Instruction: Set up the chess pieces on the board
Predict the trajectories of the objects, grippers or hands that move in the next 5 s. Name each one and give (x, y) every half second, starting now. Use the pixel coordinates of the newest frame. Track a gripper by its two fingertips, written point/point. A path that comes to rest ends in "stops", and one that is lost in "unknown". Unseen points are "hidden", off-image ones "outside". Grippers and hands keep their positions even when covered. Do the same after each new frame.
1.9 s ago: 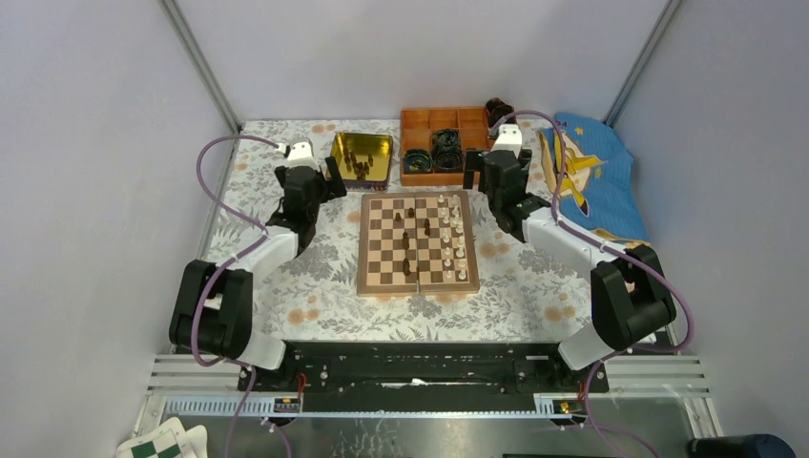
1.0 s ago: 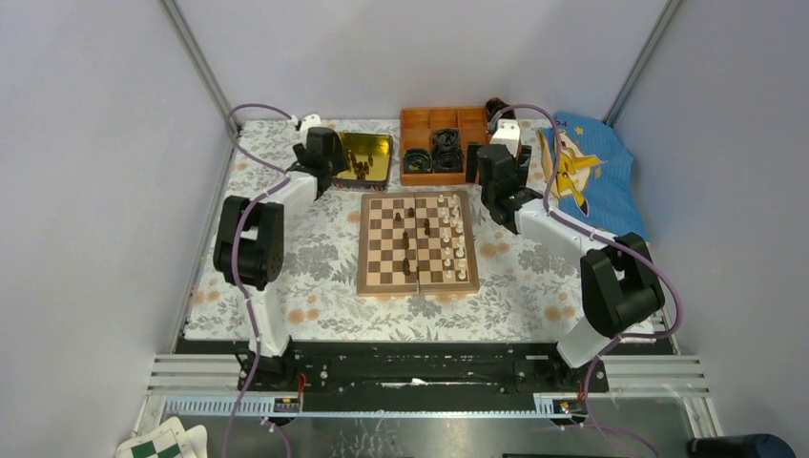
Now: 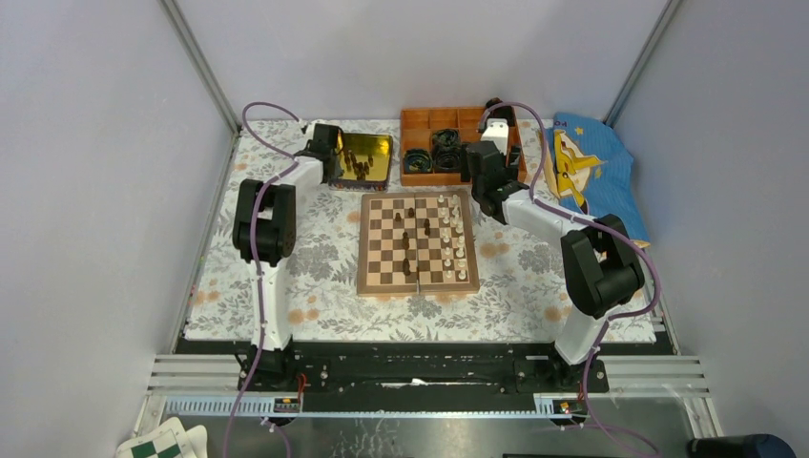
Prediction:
gold tin with dark chess pieces: (360, 161) (359, 162) (329, 175) (304, 190) (297, 208) (304, 227) stops
robot's left gripper: (320, 176)/(327, 173) (318, 178)/(322, 176) (295, 194)/(298, 192) (267, 218)/(270, 215) (261, 241)/(264, 237) (267, 251)/(270, 248) (271, 262)/(273, 260) (276, 262)/(277, 261) (271, 256)/(277, 253) (270, 250)/(277, 245) (267, 243)/(275, 236)
robot's right gripper: (475, 165)/(506, 167) (476, 165)/(506, 167) (479, 166)/(510, 167) (479, 176)/(509, 177) (477, 190)/(506, 191) (477, 191)/(506, 192) (478, 197)/(507, 198) (477, 200)/(506, 200) (472, 196)/(503, 196) (447, 193)/(476, 187) (385, 198)/(408, 183)

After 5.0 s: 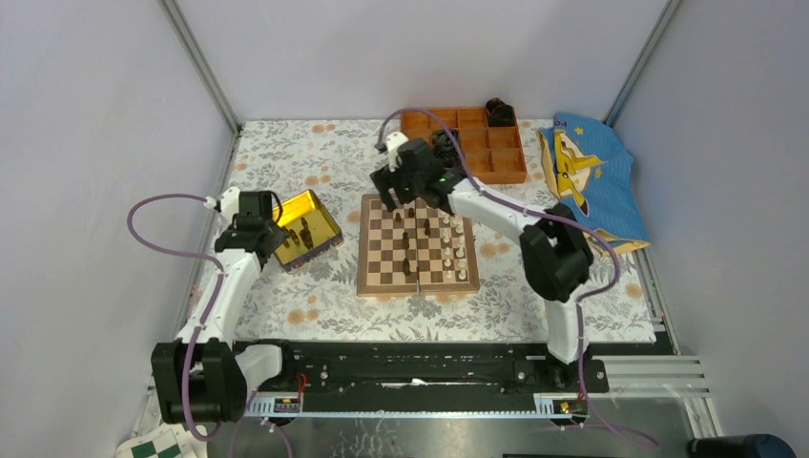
gold tin with dark chess pieces: (306, 229) (306, 229) (306, 229) (306, 230) (313, 245) (312, 253) (310, 256) (315, 243) stops
robot's right gripper: (382, 200)/(405, 184) (337, 214)/(355, 195) (328, 232)/(341, 216) (334, 232)/(342, 223) (346, 235)/(347, 234) (344, 243)/(344, 243) (349, 239)/(349, 239) (347, 223)/(348, 221) (345, 229)/(354, 215) (370, 207)/(385, 191) (397, 206)/(413, 194)

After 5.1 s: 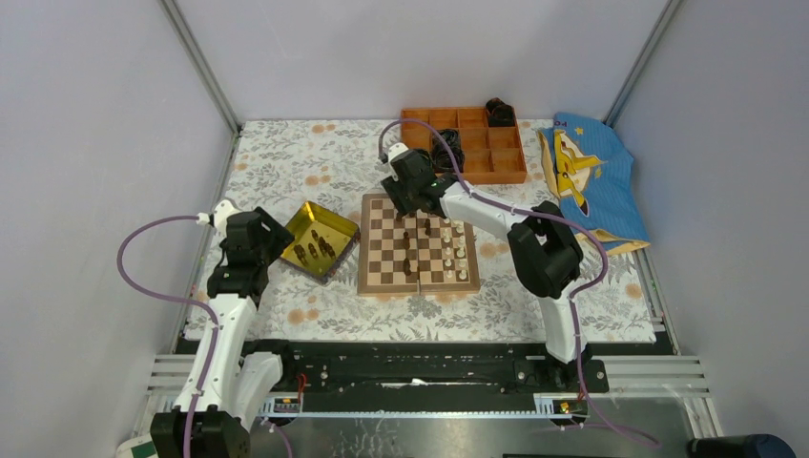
dark chess pawn: (411, 213) (411, 213) (411, 213) (411, 213) (411, 213) (411, 213) hidden hidden hidden hidden (387, 202)
robot's right gripper: (402, 204)/(418, 193) (408, 204)/(419, 198) (407, 207)/(416, 202) (409, 207)/(415, 204) (409, 209)/(415, 206) (412, 210)/(414, 209) (412, 210)/(414, 208) (406, 198)/(409, 197) (390, 188)/(392, 187) (384, 198)/(386, 196) (385, 200)/(387, 199)

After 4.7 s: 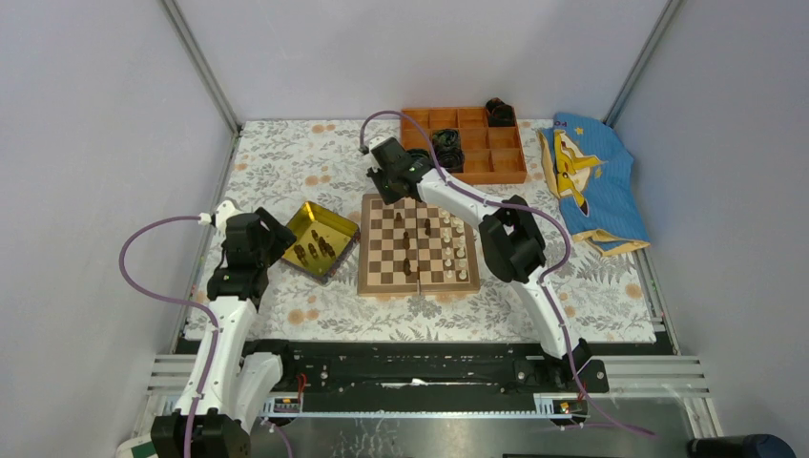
robot's right gripper: (384, 198)/(386, 197) (385, 200)/(387, 199) (383, 206)/(393, 199) (391, 211)/(401, 204) (397, 217)/(406, 211) (401, 214)/(403, 213) (389, 206)/(391, 205) (384, 206)/(387, 204) stops

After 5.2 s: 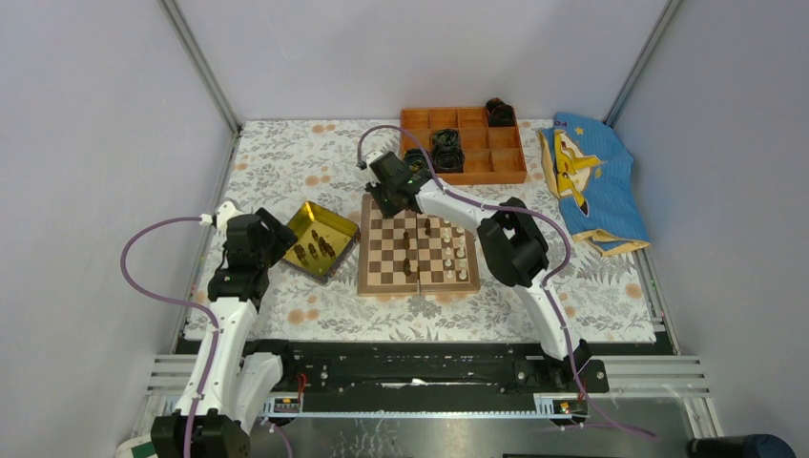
robot's right gripper: (383, 212)/(385, 210) (383, 212)/(385, 210) (381, 213)/(387, 209) (381, 214)/(388, 209) (384, 219)/(394, 212) (390, 220)/(401, 212) (406, 213)/(417, 206) (418, 218)/(429, 213) stops

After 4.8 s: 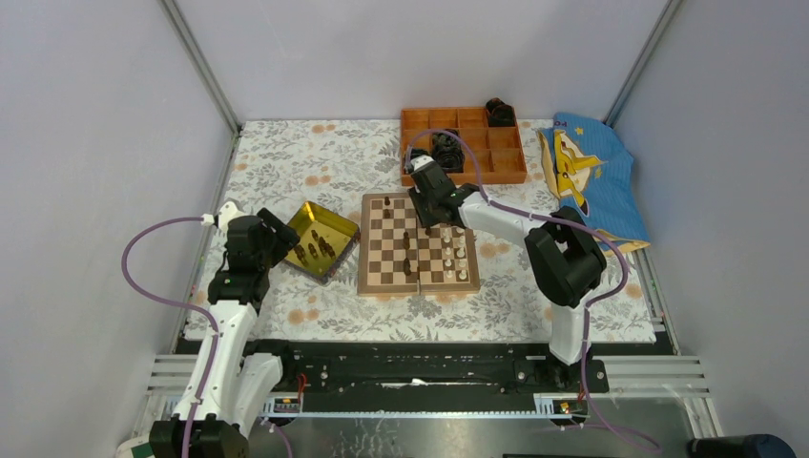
dark chess pawn: (427, 224) (427, 224) (427, 224) hidden hidden hidden hidden hidden hidden hidden (387, 224)
robot's right gripper: (424, 218)/(433, 214) (425, 219)/(430, 216) (426, 220)/(428, 219) (425, 216)/(427, 215) (417, 203)/(419, 202) (394, 212)/(396, 210) (388, 216)/(390, 214) (386, 217)/(388, 215) stops

